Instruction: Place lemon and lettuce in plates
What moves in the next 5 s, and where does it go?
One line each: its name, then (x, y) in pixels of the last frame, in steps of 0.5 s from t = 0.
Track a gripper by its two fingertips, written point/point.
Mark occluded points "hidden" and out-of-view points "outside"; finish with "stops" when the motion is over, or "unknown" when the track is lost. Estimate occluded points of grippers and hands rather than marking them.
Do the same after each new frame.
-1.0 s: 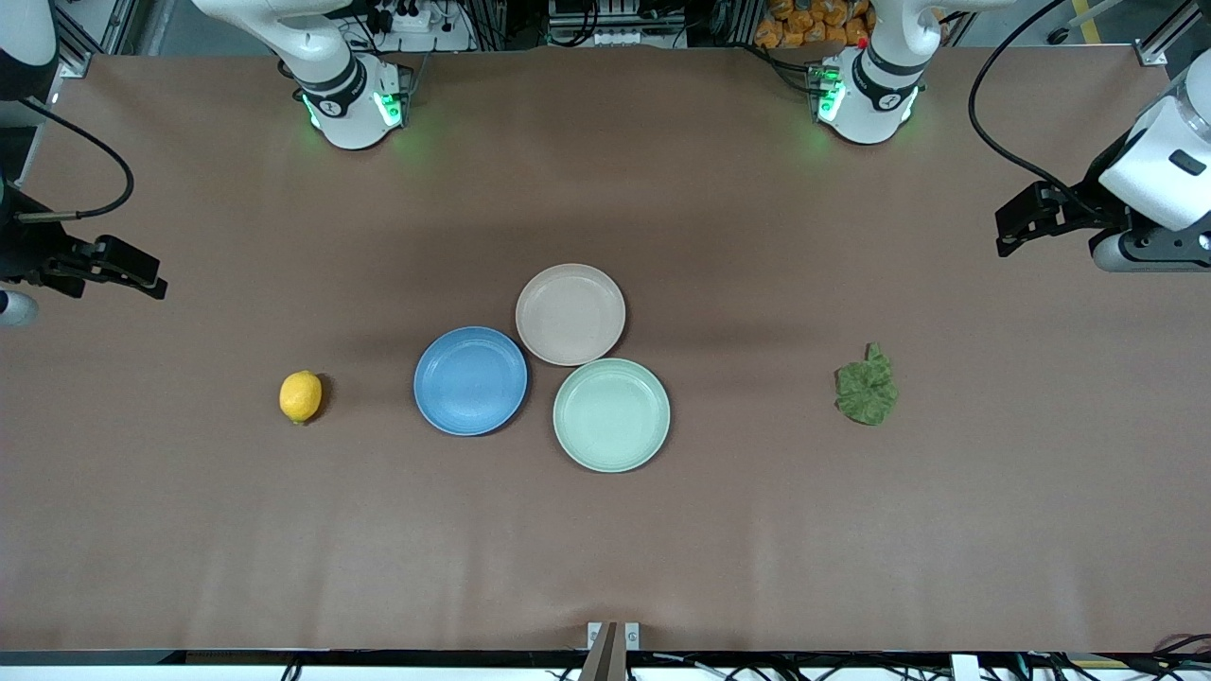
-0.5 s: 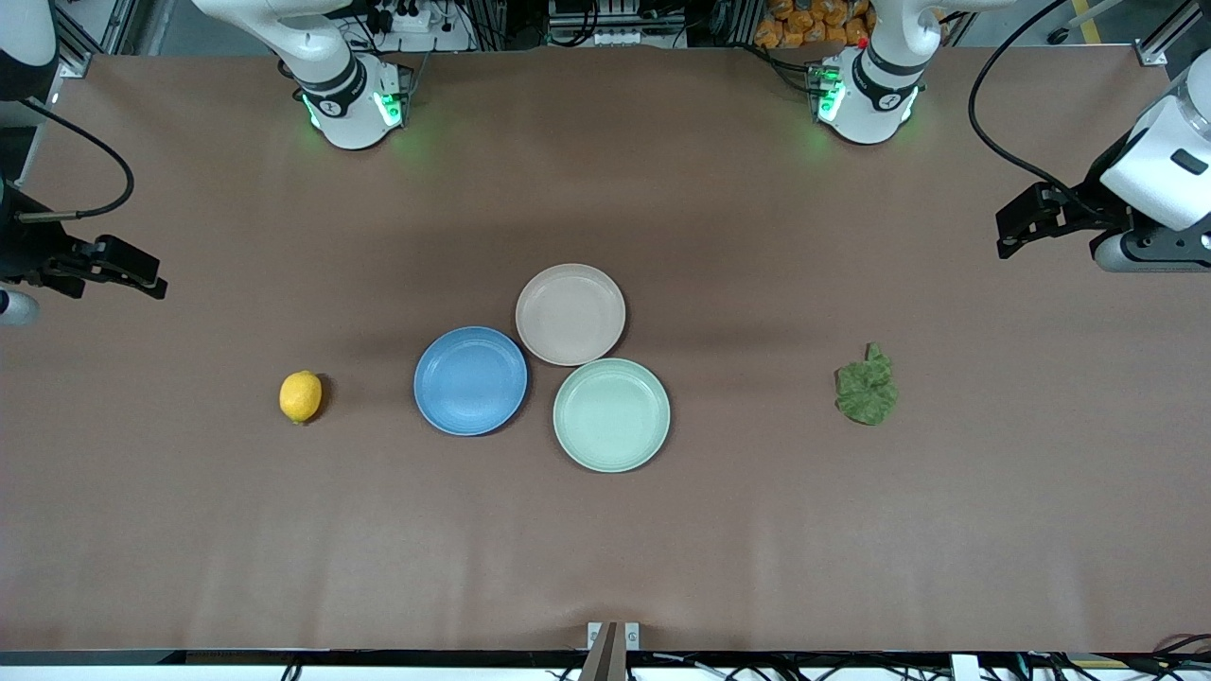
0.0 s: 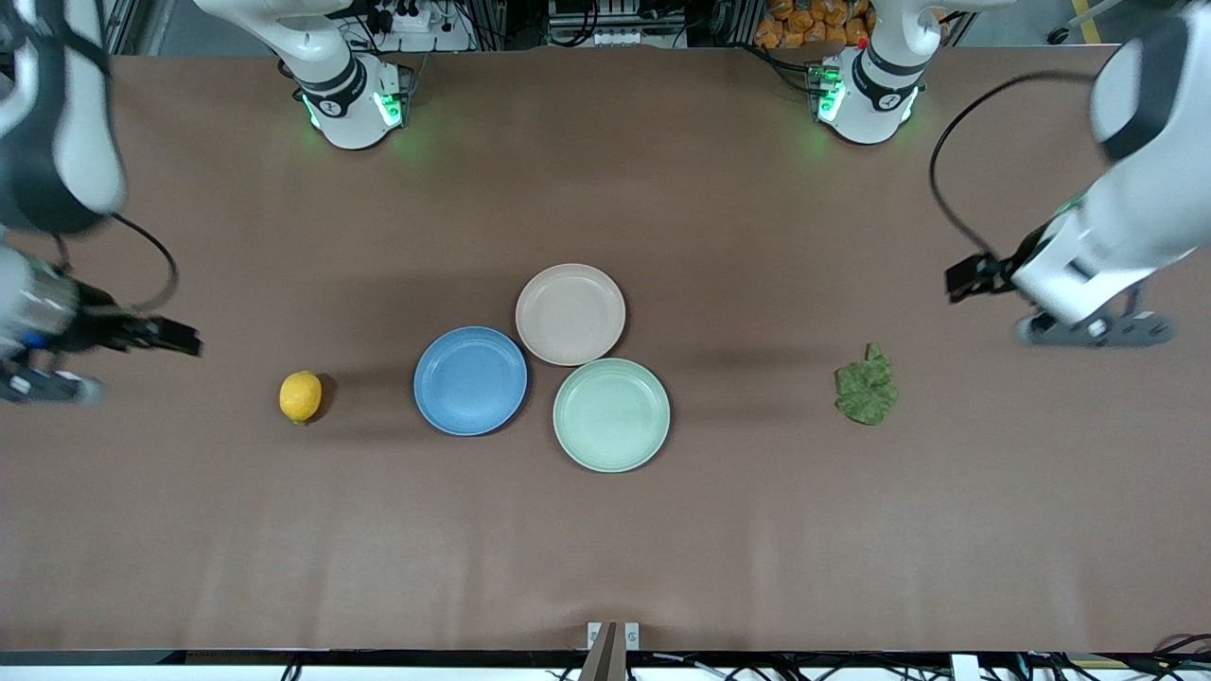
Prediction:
yellow lemon: (301, 395) (301, 395) (301, 395) (301, 395) (301, 395) (307, 401) (379, 391) (443, 380) (466, 379) stops
green lettuce leaf: (867, 388) (867, 388) (867, 388) (867, 388) (867, 388) (869, 390) (873, 394) (802, 371) hidden hidden (587, 306)
robot's left gripper: (955, 297)/(1029, 297) (891, 341)/(951, 343) (861, 359)/(915, 361) (852, 374)/(902, 375) (856, 380)/(896, 381) (864, 385)/(880, 386) (867, 395)/(869, 395) (783, 367)/(785, 367) (686, 327)/(688, 326) (647, 315)/(649, 315) (579, 301)/(581, 300)
robot's right gripper: (131, 344)/(197, 348) (229, 388)/(284, 389) (255, 392)/(306, 394) (270, 395)/(318, 397) (286, 394)/(319, 396) (294, 401)/(327, 402) (367, 390)/(400, 392) (432, 380)/(464, 381) (446, 376)/(484, 381) (432, 382)/(481, 389) (331, 394)/(387, 397)

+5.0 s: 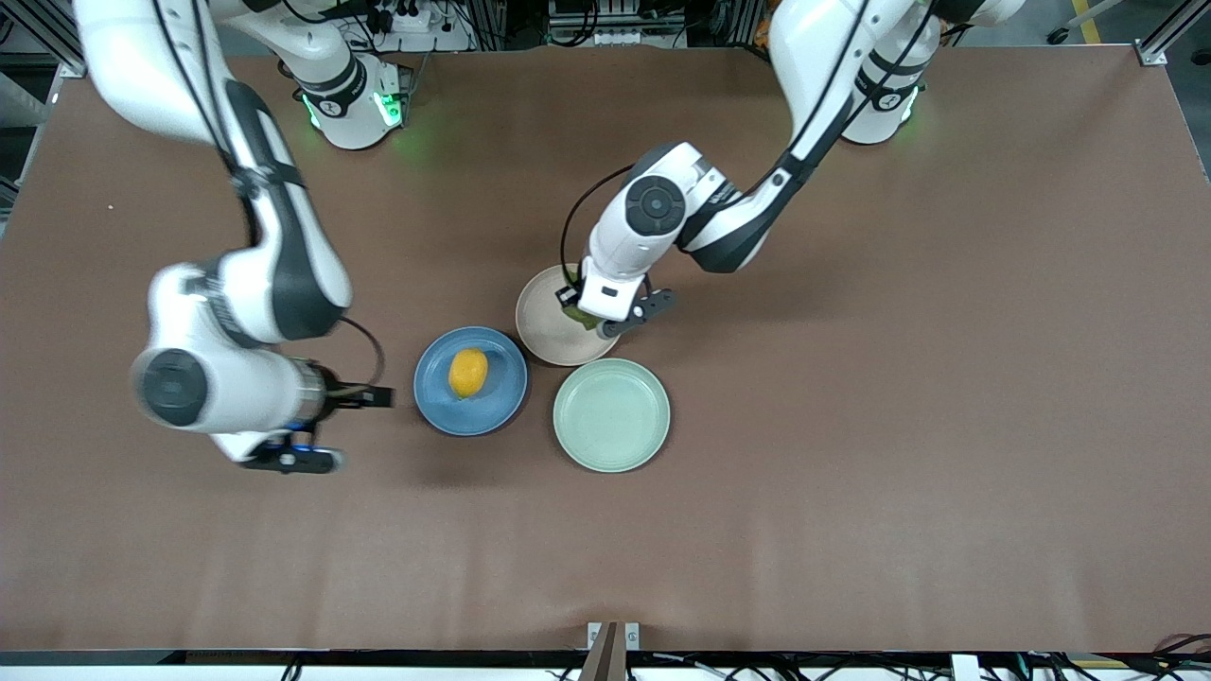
green lettuce leaf: (587, 306) (564, 307) (560, 322) stops
robot's left gripper: (579, 301)/(581, 300) (555, 300)/(561, 296) (556, 325)/(594, 305) (644, 325)/(701, 308) (785, 351)/(853, 342) (920, 317)/(996, 316) (985, 275)/(1066, 271) (1010, 265)/(1092, 260) (1002, 258)/(1085, 254) stops
robot's right gripper: (331, 394)/(387, 397) (179, 384)/(247, 376) (99, 318)/(176, 310) (109, 304)/(188, 294) (114, 302)/(193, 291) (110, 302)/(189, 291) (105, 302)/(184, 292) (65, 295)/(146, 290) (66, 294)/(147, 288) (61, 293)/(143, 288) (55, 293)/(137, 288)

